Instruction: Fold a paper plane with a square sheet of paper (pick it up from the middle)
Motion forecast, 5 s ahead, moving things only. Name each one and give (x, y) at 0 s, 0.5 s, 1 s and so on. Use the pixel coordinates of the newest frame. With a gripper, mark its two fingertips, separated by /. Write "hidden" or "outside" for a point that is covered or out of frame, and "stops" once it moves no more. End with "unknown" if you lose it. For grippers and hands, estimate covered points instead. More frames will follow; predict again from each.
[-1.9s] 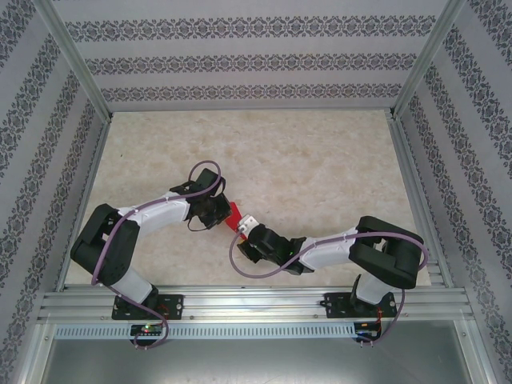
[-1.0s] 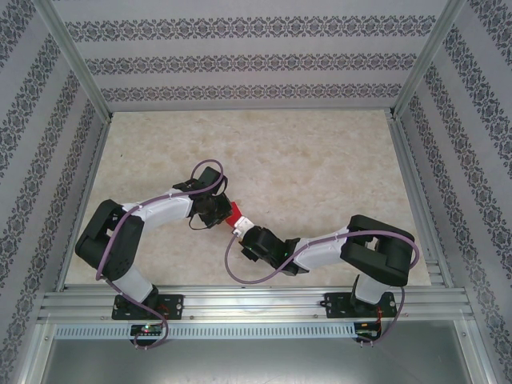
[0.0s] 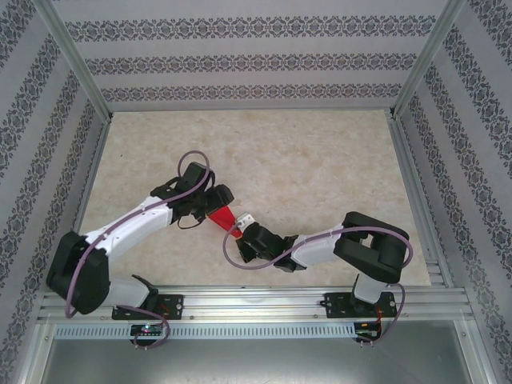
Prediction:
robot's left gripper: (212, 211)/(228, 200) (210, 220)/(224, 212) (220, 217)/(231, 210) (230, 210)/(240, 203) (227, 216)/(238, 209) stops
robot's right gripper: (239, 240)/(239, 240) (234, 236)/(234, 236) (233, 233)/(233, 234) (232, 234)/(232, 234) (231, 234)/(231, 234) (231, 234)/(231, 234) (231, 234)/(231, 234) (230, 234)/(231, 234) (233, 231)/(237, 234) (234, 233)/(236, 234) (235, 239)/(235, 239)

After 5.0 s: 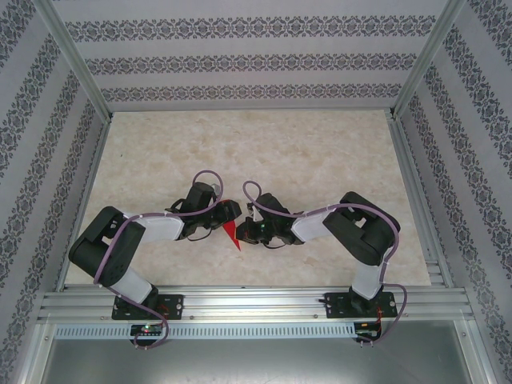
robot's right gripper: (235, 239)/(235, 239) (235, 243)/(237, 244) (238, 244)/(238, 244) (242, 246)/(242, 246) (245, 244)/(247, 244) (236, 235)/(236, 235) (241, 242)/(241, 242) (244, 245)/(244, 245) (251, 250)/(251, 250) (232, 231)/(233, 231) (238, 235)/(238, 235)

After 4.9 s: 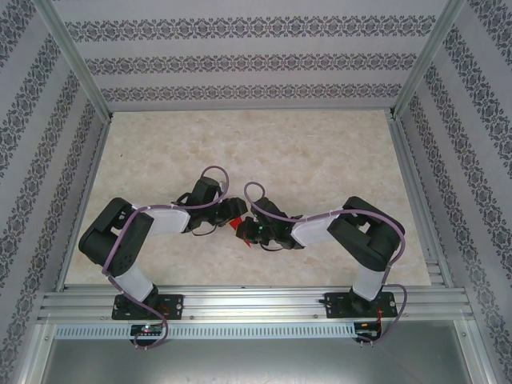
robot's left gripper: (236, 217)/(246, 210) (237, 207)/(250, 202) (234, 215)/(243, 211) (231, 215)/(239, 213) (227, 208)/(234, 205) (221, 201)/(228, 198) (219, 189)/(226, 187) (234, 221)/(238, 219) (233, 227)/(237, 225) (232, 226)/(236, 224) (227, 215)/(231, 213)

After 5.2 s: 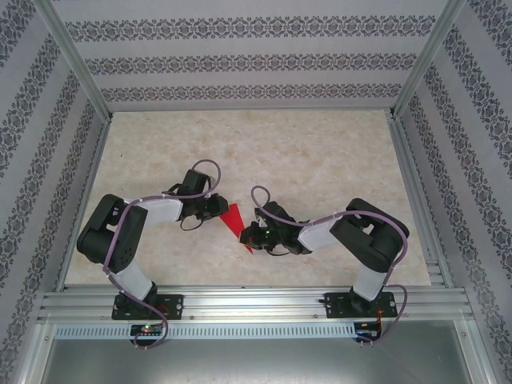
robot's left gripper: (222, 211)/(227, 209) (215, 197)/(220, 195) (236, 218)/(241, 217) (235, 221)/(239, 220) (236, 220)/(239, 219) (236, 221)/(239, 220) (232, 216)/(241, 213) (216, 214)/(235, 209) (223, 217)/(244, 212) (221, 219)/(234, 216) (213, 227)/(220, 226)
robot's right gripper: (240, 242)/(240, 242) (240, 242)/(240, 242) (240, 242)/(240, 242) (238, 240)/(238, 240) (235, 236)/(235, 236) (245, 247)/(246, 247) (261, 241)/(267, 244) (274, 219)/(287, 225) (271, 223)/(285, 228) (271, 224)/(286, 230) (261, 223)/(274, 228)

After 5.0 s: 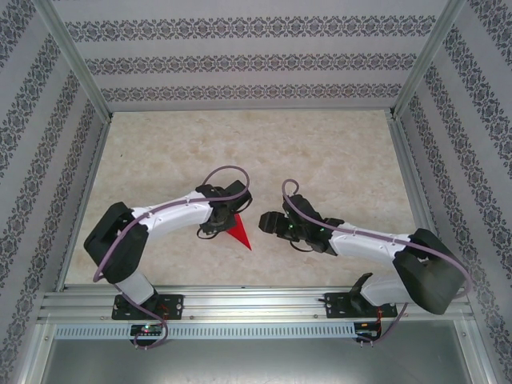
red folded paper: (234, 223) (234, 223) (234, 222) (232, 223) (230, 224) (230, 224) (230, 225) (229, 225) (229, 224) (245, 212) (262, 209)
robot's left gripper: (213, 227)/(220, 225) (215, 229)/(217, 228) (213, 216)/(233, 206) (217, 223)/(219, 222) (215, 226)/(215, 226) (214, 226)/(215, 226) (214, 226)/(214, 226) (214, 226)/(214, 226) (215, 226)/(217, 226) (216, 221)/(226, 217) (203, 220)/(215, 215)
robot's right gripper: (261, 223)/(274, 228) (243, 222)/(255, 224) (248, 222)/(259, 224) (246, 222)/(257, 224) (234, 222)/(245, 223) (229, 226)/(239, 227) (226, 231)/(236, 231) (232, 234)/(237, 233) (231, 231)/(233, 231) (243, 224)/(243, 224) (272, 211)/(272, 211)

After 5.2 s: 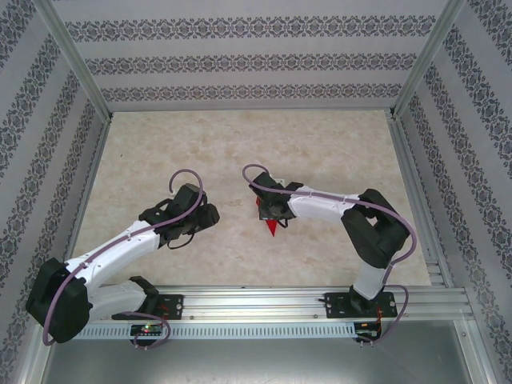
robot's left gripper: (201, 221)/(214, 216) (201, 223)/(214, 217) (198, 222)/(212, 217) (190, 220)/(204, 214) (180, 217)/(196, 210) (161, 212)/(188, 203) (139, 206)/(170, 197) (135, 203)/(166, 194) (134, 195)/(164, 187) (139, 188)/(168, 183) (150, 178)/(177, 177)
robot's right gripper: (270, 212)/(271, 212) (269, 215)/(273, 215) (268, 215)/(271, 215) (268, 216)/(271, 215) (262, 203)/(274, 203) (304, 182)/(328, 187) (354, 191)/(384, 200) (347, 170)/(373, 176) (340, 169)/(367, 172) stops

